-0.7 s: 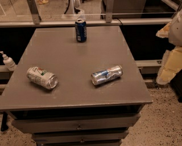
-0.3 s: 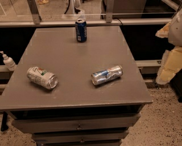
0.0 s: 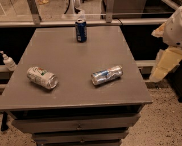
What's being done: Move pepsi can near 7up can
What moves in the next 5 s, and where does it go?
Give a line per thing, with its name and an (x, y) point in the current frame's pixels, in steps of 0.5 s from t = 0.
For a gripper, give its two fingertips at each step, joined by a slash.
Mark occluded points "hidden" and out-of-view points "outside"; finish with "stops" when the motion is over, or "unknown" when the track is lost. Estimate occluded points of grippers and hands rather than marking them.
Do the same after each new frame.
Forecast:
robot gripper: (152, 79)/(152, 34) (129, 70)/(136, 32) (111, 60)/(123, 29) (103, 56)/(117, 28) (96, 54)/(112, 28) (91, 52)/(107, 27) (86, 49)/(102, 26) (82, 45)/(95, 25) (77, 41)/(89, 23) (74, 37)/(84, 23) (75, 35)/(82, 25)

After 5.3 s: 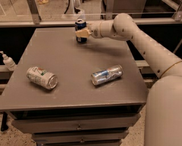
blue pepsi can: (81, 31) (80, 37) (79, 44) (76, 50) (69, 55) (64, 60) (61, 61) (59, 62) (59, 64) stops
robot gripper: (76, 34)/(80, 27) (76, 41)/(79, 32) (75, 48)/(78, 38) (72, 55)/(75, 43) (67, 62)/(68, 48) (63, 67)/(62, 51) (60, 69)/(58, 53) (59, 72)/(55, 53) (63, 76)/(53, 51) (71, 75)/(60, 45) (78, 65)/(74, 36)

